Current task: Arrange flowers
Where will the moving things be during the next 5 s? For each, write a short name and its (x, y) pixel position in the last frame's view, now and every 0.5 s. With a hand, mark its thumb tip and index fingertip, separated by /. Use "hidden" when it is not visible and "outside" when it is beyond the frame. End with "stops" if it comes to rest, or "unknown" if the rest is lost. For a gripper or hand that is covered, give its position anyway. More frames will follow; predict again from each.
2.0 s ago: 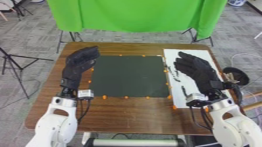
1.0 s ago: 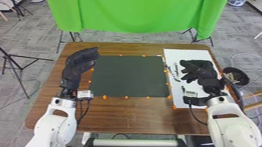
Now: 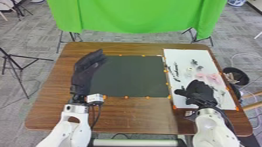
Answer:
narrow dark green leafy sprig: (186, 95) (186, 95) (186, 95) (187, 95) (187, 95) (187, 94) (188, 93) (183, 89) (161, 79) (127, 74) (109, 79)
left black-gloved robot hand: (99, 65)/(106, 58) (94, 66)/(99, 60) (95, 69)/(100, 64) (96, 72)/(100, 66) (98, 72)/(101, 66) (98, 73)/(102, 67) (97, 72)/(101, 66) (90, 71)/(94, 65) (66, 69)/(69, 65) (58, 74)/(58, 70) (65, 77)/(64, 73)
right black-gloved robot hand: (175, 92)/(187, 89) (177, 94)/(188, 92) (179, 96)/(189, 94) (181, 97)/(189, 94) (182, 97)/(189, 94) (185, 96)/(189, 94) (186, 96)/(189, 93) (181, 92)/(184, 89) (160, 81)/(162, 78) (127, 76)/(130, 73) (109, 80)/(112, 77)

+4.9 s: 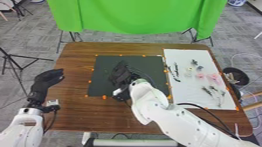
narrow dark green leafy sprig: (109, 78) (109, 81) (109, 84) (108, 87) stops
left black-gloved robot hand: (64, 77)/(63, 73) (69, 76)/(69, 73) (73, 76)/(74, 72) (78, 76)/(79, 71) (78, 76)/(79, 72) (79, 76)/(79, 72) (77, 76)/(77, 72) (74, 76)/(73, 73) (70, 77)/(70, 74) (67, 78)/(67, 75) (67, 79)/(66, 75)
right black-gloved robot hand: (109, 79)/(112, 77) (109, 83)/(112, 80) (108, 86)/(111, 84) (108, 89)/(111, 87) (108, 90)/(111, 87) (108, 90)/(111, 87) (109, 86)/(113, 83) (112, 76)/(116, 73) (148, 70)/(157, 66) (193, 66)/(207, 60) (205, 87)/(221, 92)

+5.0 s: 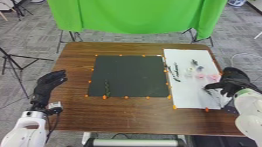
branched green stem with buds: (214, 95) (214, 95) (213, 92) (211, 89) (189, 87) (154, 86) (125, 85) (124, 85) stops
right black-gloved robot hand: (205, 87)/(221, 92) (208, 95)/(221, 98) (206, 91)/(218, 94) (205, 87)/(215, 91) (185, 86)/(192, 89) (151, 87)/(156, 88) (124, 87)/(126, 88) (122, 85)/(125, 87) (120, 84)/(124, 87) (119, 83)/(124, 87) (115, 78)/(123, 83)

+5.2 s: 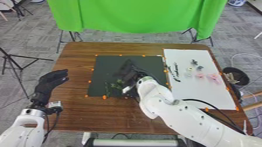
forked dark green leafy sprig: (173, 72) (173, 72) (173, 72) (173, 72) (173, 72) hidden hidden (173, 72) (174, 73) (171, 77) (168, 80)
right black-gloved robot hand: (113, 75)/(122, 80) (108, 81)/(117, 84) (106, 83)/(115, 85) (108, 79)/(118, 83) (109, 71)/(120, 75) (131, 60)/(143, 64) (152, 61)/(163, 64) (162, 70)/(172, 72) (170, 74)/(175, 76) (168, 75)/(172, 77) (162, 75)/(170, 78)

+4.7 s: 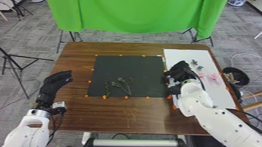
forked dark green leafy sprig: (168, 80) (167, 81) (167, 81) (167, 81) (167, 81) (167, 81) (162, 79) (154, 76) (148, 79) (145, 85) (146, 85)
right black-gloved robot hand: (164, 74)/(169, 77) (160, 75)/(170, 78) (160, 76)/(170, 80) (164, 80)/(168, 83) (165, 81)/(168, 83) (165, 81)/(167, 83) (161, 78)/(164, 80) (154, 75)/(157, 75) (149, 80)/(152, 79) (146, 88)/(149, 87) (146, 89)/(149, 89)

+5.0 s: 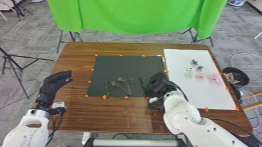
left black-gloved robot hand: (72, 80)/(71, 76) (73, 79)/(72, 75) (73, 79)/(72, 75) (73, 79)/(72, 75) (73, 79)/(73, 75) (74, 79)/(73, 75) (73, 79)/(73, 75) (74, 80)/(73, 76) (74, 80)/(73, 76) (68, 77)/(67, 74) (65, 76)/(63, 72)
right black-gloved robot hand: (146, 89)/(149, 89) (146, 89)/(149, 89) (145, 88)/(148, 89) (144, 86)/(148, 89) (146, 79)/(151, 79) (161, 73)/(167, 69) (175, 75)/(186, 76) (181, 79)/(191, 81) (183, 80)/(189, 82) (174, 73)/(178, 73) (140, 70)/(144, 70)

